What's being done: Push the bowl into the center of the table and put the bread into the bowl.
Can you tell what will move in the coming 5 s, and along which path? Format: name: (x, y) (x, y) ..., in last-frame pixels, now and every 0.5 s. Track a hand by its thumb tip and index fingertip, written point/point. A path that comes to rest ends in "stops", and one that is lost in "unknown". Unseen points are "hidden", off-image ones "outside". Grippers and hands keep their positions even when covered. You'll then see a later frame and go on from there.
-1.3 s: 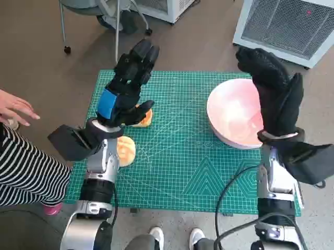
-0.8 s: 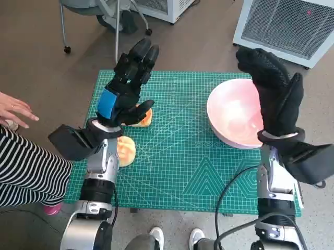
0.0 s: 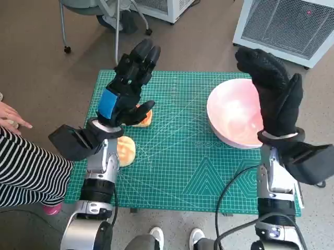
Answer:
pink bowl: (246, 114) (246, 114) (246, 114) (246, 114) (246, 114) (241, 114) (229, 115) (216, 116) (202, 119) (192, 122) (191, 121)
left robot hand: (153, 103)/(158, 48) (153, 103)/(157, 49) (152, 103)/(157, 49) (151, 103)/(156, 50) (149, 103)/(154, 50) (147, 102)/(152, 49) (145, 103)/(150, 49) (143, 104)/(147, 50) (142, 103)/(146, 50) (143, 104)/(147, 51) (146, 105)/(150, 52)
right robot hand: (297, 76)/(241, 52) (310, 77)/(269, 56) (322, 79)/(297, 61) (333, 81)/(325, 66) (333, 87)/(317, 77) (324, 89)/(300, 83) (301, 87)/(278, 84) (286, 84)/(262, 82) (274, 81)/(249, 77) (271, 75)/(246, 71) (290, 66)/(260, 57)
human hand: (20, 134)/(32, 127) (19, 132)/(32, 124) (17, 131)/(32, 122) (16, 129)/(32, 120) (7, 137)/(18, 129) outside outside outside outside outside outside

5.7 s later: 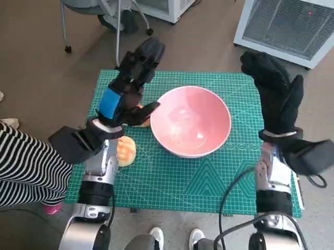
left robot hand: (158, 104)/(162, 45) (165, 105)/(174, 36) (148, 107)/(160, 50) (132, 110)/(146, 63) (119, 114)/(135, 76) (122, 120)/(138, 86) (125, 127)/(139, 95) (127, 130)/(142, 102) (128, 131)/(144, 107) (128, 130)/(143, 108) (128, 124)/(143, 102)
right robot hand: (300, 77)/(246, 54) (294, 81)/(236, 57) (295, 81)/(238, 57) (295, 80)/(239, 57) (296, 81)/(240, 57) (300, 82)/(242, 58) (305, 84)/(246, 60) (307, 86)/(247, 61) (307, 87)/(247, 61) stops

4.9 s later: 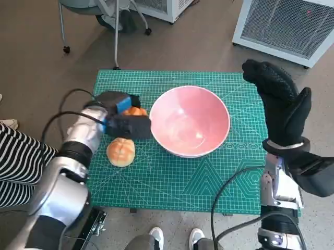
long ridged bread loaf: (130, 115) (154, 100) (178, 86) (188, 102) (196, 122) (195, 125) (193, 124) stops
left robot hand: (126, 127)/(139, 104) (146, 111)/(166, 88) (165, 95)/(193, 72) (176, 110)/(205, 88) (185, 130)/(214, 109) (159, 134)/(189, 104) (128, 137)/(158, 95) (105, 143)/(135, 94) (101, 159)/(131, 115) (107, 167)/(135, 128) (116, 166)/(140, 134)
right robot hand: (307, 89)/(247, 63) (308, 90)/(248, 64) (309, 90)/(249, 64) (311, 92)/(251, 65) (312, 95)/(252, 67) (312, 96)/(252, 68) (310, 97)/(251, 69) (309, 98)/(250, 69) stops

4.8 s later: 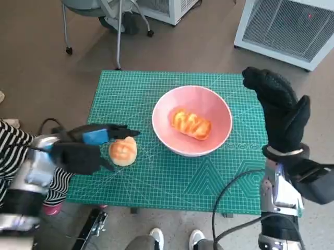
round bread bun: (122, 151) (123, 147) (124, 144) (125, 132) (132, 110) (164, 100) (180, 109) (182, 121) (180, 132) (180, 136) (180, 136)
left robot hand: (114, 170)/(139, 133) (119, 163)/(142, 135) (123, 157)/(143, 138) (124, 146)/(142, 127) (132, 126)/(150, 105) (162, 116)/(182, 95) (178, 126)/(200, 107) (179, 132)/(206, 106) (176, 132)/(211, 91) (172, 117)/(198, 63) (167, 91)/(174, 26)
right robot hand: (306, 97)/(247, 70) (309, 97)/(249, 69) (311, 96)/(251, 69) (311, 96)/(251, 69) (311, 95)/(251, 68) (311, 96)/(251, 69) (314, 97)/(253, 70) (316, 98)/(255, 70) (318, 98)/(256, 68) (322, 90)/(257, 60) (327, 78)/(257, 46)

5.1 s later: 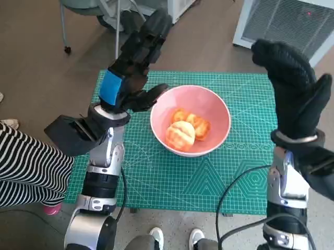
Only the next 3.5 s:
left robot hand: (166, 86)/(169, 18) (157, 91)/(164, 24) (156, 94)/(164, 31) (153, 94)/(162, 32) (148, 93)/(154, 32) stops
right robot hand: (328, 76)/(257, 44) (326, 66)/(256, 37) (319, 60)/(252, 33) (317, 59)/(250, 33) (315, 58)/(249, 33) stops

